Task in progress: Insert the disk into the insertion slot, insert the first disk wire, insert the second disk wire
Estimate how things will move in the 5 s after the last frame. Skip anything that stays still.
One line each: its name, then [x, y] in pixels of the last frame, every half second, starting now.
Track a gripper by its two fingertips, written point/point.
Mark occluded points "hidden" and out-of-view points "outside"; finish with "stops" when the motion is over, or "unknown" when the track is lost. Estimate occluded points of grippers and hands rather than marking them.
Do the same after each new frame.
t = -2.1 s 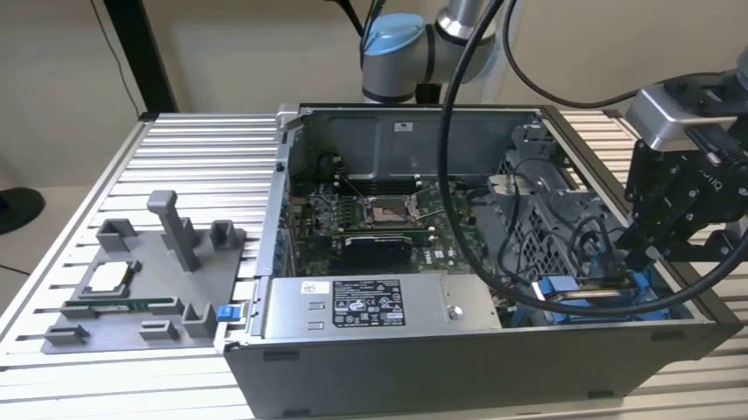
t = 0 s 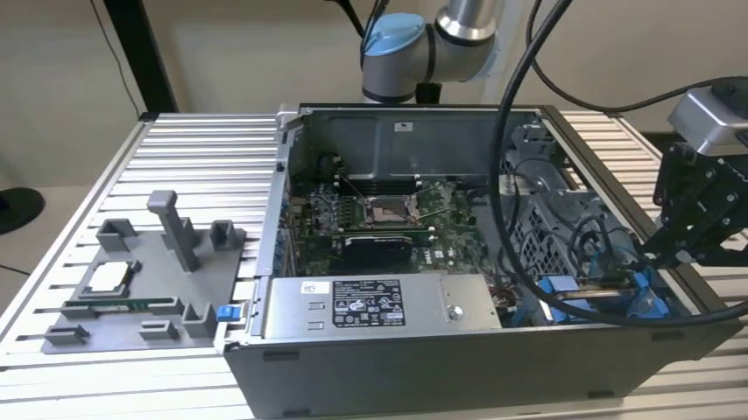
gripper: [640, 213]/[691, 286] [643, 214]/[694, 287] [644, 216]/[695, 289] [642, 213]/[690, 288] [640, 210]/[685, 287] [644, 219]/[690, 298] [643, 215]/[684, 294] [640, 207]/[676, 287] [646, 214]/[680, 297] [645, 208]/[675, 292] [648, 213]/[676, 298]

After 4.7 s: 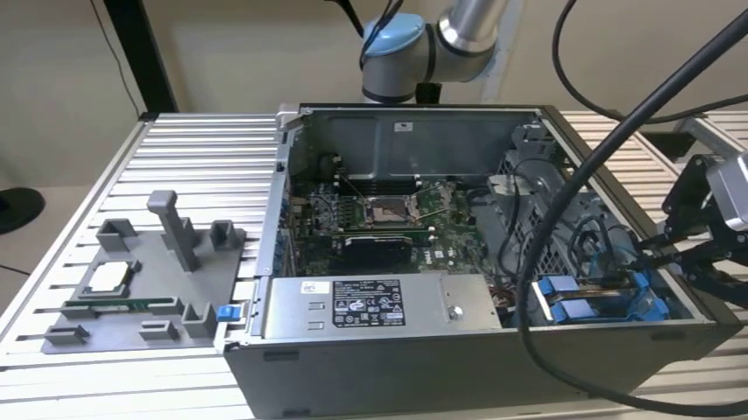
gripper: [646, 208]/[674, 292] [648, 215]/[676, 301] [647, 215]/[671, 300] [644, 256]/[644, 256] [640, 254]/[640, 254] [641, 247]/[641, 247] [638, 238]/[638, 238] [623, 235]/[623, 235] [613, 237]/[613, 237] [617, 247]/[617, 247] [614, 259]/[614, 259]

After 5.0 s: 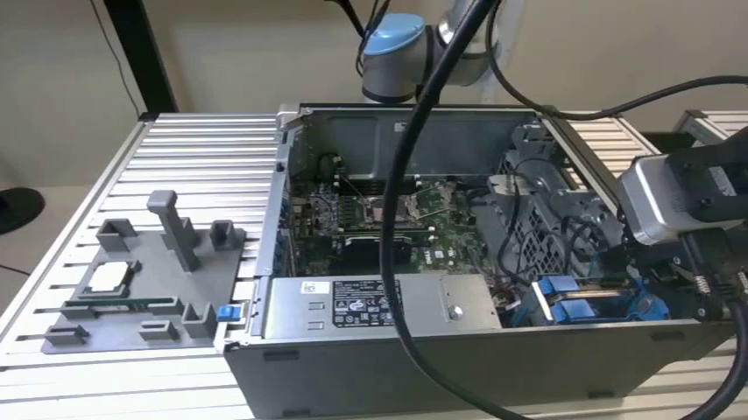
gripper: [614, 259]/[614, 259] [608, 270]/[608, 270] [593, 261]/[593, 261] [594, 256]/[594, 256] [597, 264]/[597, 264] [597, 266]/[597, 266] [595, 263]/[595, 263] [590, 260]/[590, 260] [594, 263]/[594, 263] [598, 264]/[598, 264] [598, 267]/[598, 267]

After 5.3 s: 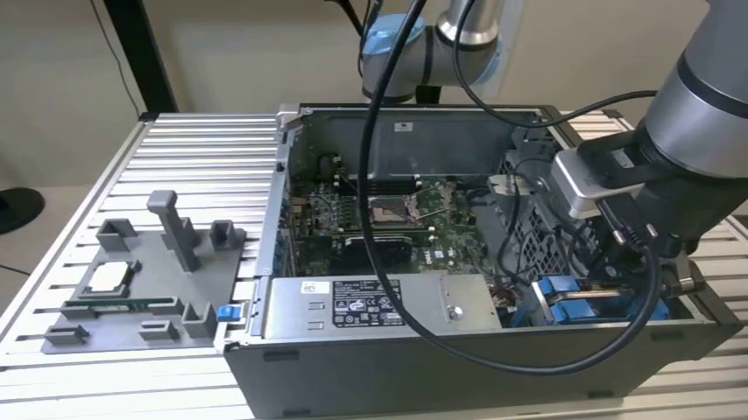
gripper: [598, 268]/[598, 268] [597, 266]/[597, 266] [596, 264]/[596, 264] [602, 256]/[602, 256] [608, 248]/[608, 248] [609, 249]/[609, 249] [610, 255]/[610, 255] [608, 262]/[608, 262] [607, 267]/[607, 267] [608, 264]/[608, 264] [596, 265]/[596, 265]

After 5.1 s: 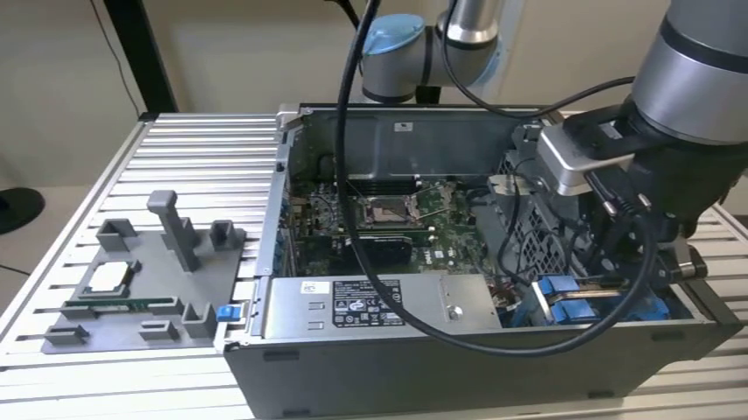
gripper: [595, 265]/[595, 265] [594, 263]/[594, 263] [597, 254]/[597, 254] [588, 207]/[641, 282] [598, 204]/[651, 279] [606, 202]/[659, 278] [610, 205]/[663, 283] [609, 200]/[658, 279] [607, 203]/[654, 282] [602, 196]/[643, 275] [601, 191]/[640, 270]

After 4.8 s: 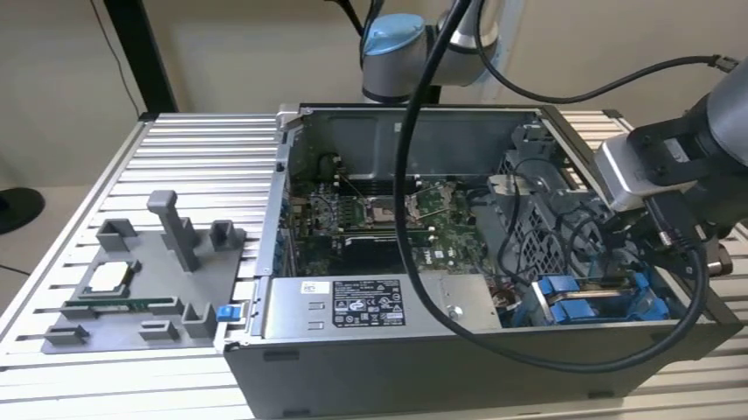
gripper: [601, 191]/[640, 270] [601, 191]/[640, 270] [613, 233]/[613, 233] [613, 233]/[613, 233] [605, 232]/[605, 232] [596, 233]/[596, 233] [594, 236]/[594, 236] [595, 239]/[595, 239] [601, 251]/[601, 251] [605, 264]/[605, 264] [600, 268]/[600, 268]

